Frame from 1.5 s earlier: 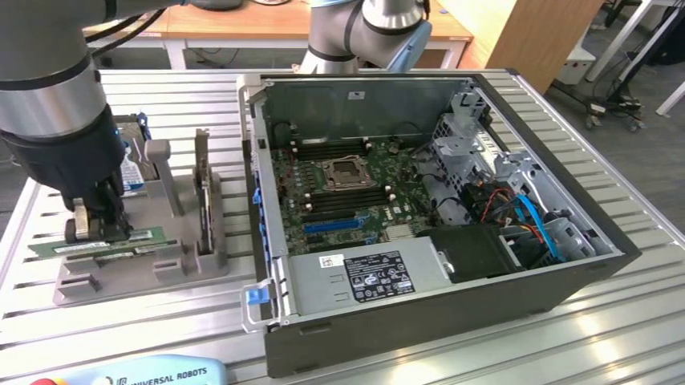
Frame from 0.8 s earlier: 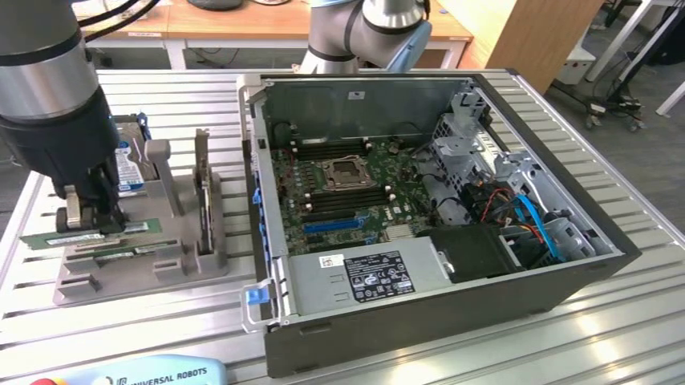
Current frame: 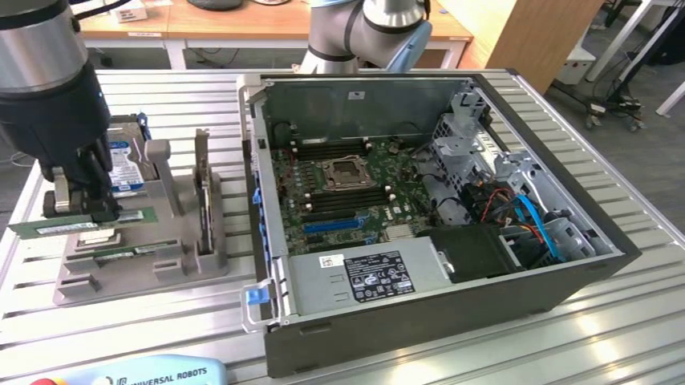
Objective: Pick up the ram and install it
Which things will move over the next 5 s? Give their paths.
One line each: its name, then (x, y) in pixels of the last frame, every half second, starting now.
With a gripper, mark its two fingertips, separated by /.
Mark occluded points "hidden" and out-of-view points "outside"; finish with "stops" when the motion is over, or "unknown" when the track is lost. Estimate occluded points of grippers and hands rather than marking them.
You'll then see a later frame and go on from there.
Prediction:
green RAM stick: (82, 221) (78, 214) (74, 207) (70, 201) (66, 194) (63, 188) (60, 181) (58, 178) (61, 176) (75, 175) (97, 173)
gripper: (109, 217)/(108, 219) (104, 210)/(104, 211) (100, 202)/(100, 204) (96, 195)/(95, 196) (91, 187)/(91, 189) (88, 180)/(87, 182) (84, 174)/(84, 175) (81, 168)/(80, 169) (84, 167)/(83, 169) (102, 166)/(102, 168) (124, 165)/(124, 166)

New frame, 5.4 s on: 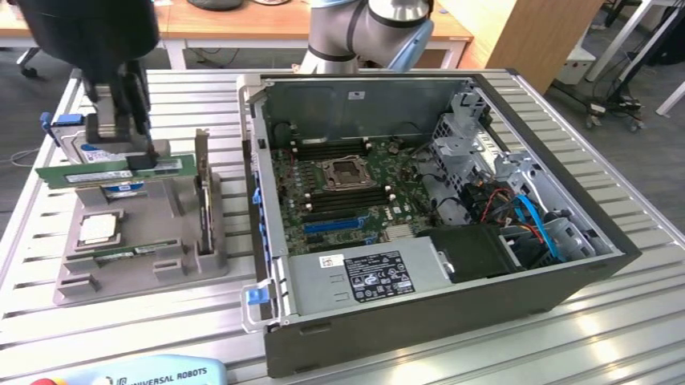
green RAM stick: (116, 171) (142, 170) (168, 168) (196, 166) (215, 164) (237, 162) (260, 160) (283, 158) (307, 157) (326, 155) (343, 153)
gripper: (144, 163)/(144, 165) (169, 161)/(169, 163) (194, 160)/(194, 161) (217, 158)/(217, 159) (240, 156)/(240, 157) (262, 155)/(262, 156) (283, 153)/(283, 154) (303, 152)/(304, 153) (323, 150)/(323, 151) (342, 149)/(343, 150) (361, 147)/(362, 148)

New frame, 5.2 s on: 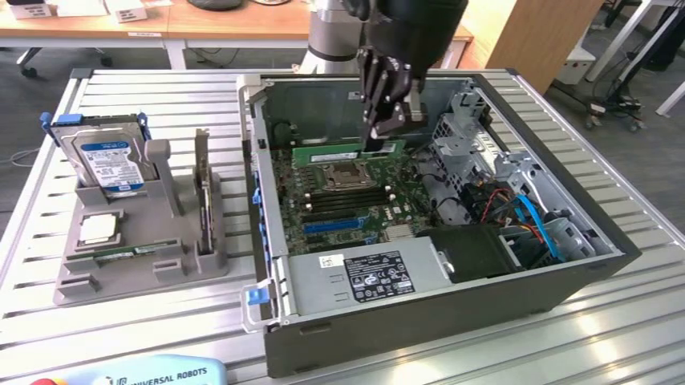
green RAM stick: (349, 153) (367, 151) (380, 150) (390, 150) (391, 149) (390, 148) (387, 144) (384, 140) (381, 136) (378, 132) (376, 128)
gripper: (369, 147)/(369, 148) (385, 145)/(386, 146) (398, 144)/(399, 145) (407, 144)/(408, 145) (410, 144)/(411, 145) (409, 142)/(410, 143) (406, 137)/(407, 138) (403, 133)/(404, 134) (400, 130)/(401, 131) (397, 126)/(398, 127) (394, 122)/(395, 123)

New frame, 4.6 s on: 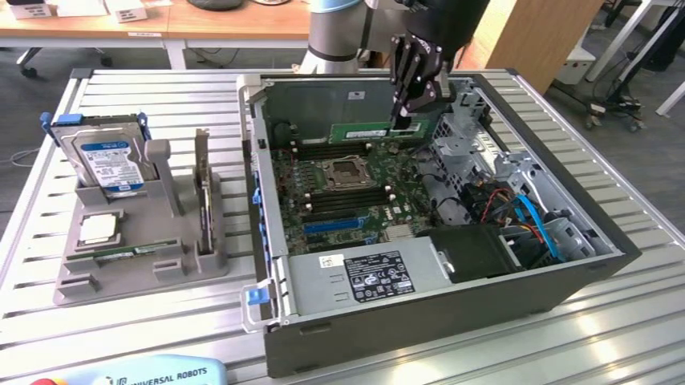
green RAM stick: (378, 132) (375, 127) (373, 123) (371, 120) (371, 122) (370, 127) (368, 133) (368, 134) (368, 134) (368, 136) (366, 142)
gripper: (397, 125)/(397, 126) (394, 121)/(394, 122) (390, 116)/(391, 117) (389, 113)/(389, 114) (388, 115)/(388, 116) (386, 120)/(387, 121) (385, 126)/(385, 127) stops

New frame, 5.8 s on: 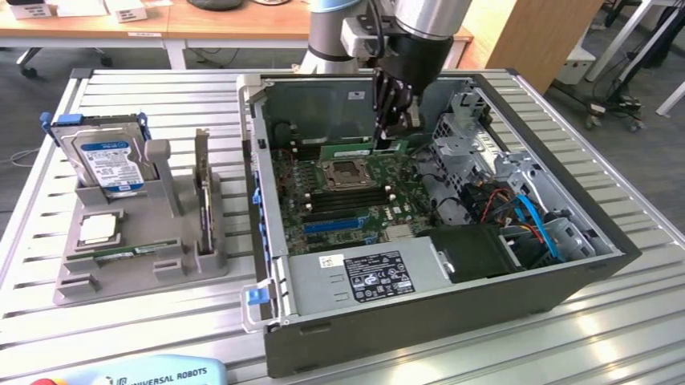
green RAM stick: (364, 151) (363, 156) (362, 160) (361, 165) (360, 167) (360, 170) (359, 172) (359, 175) (358, 178) (358, 181) (357, 184)
gripper: (380, 143)/(380, 144) (378, 151)/(378, 151) (376, 155)/(377, 156) (375, 159)/(376, 160) (375, 160)/(376, 161) (375, 162)/(375, 163) (373, 166)/(374, 167) (372, 170)/(373, 171) (371, 174)/(372, 174) (371, 177)/(371, 177) (370, 179)/(370, 180)

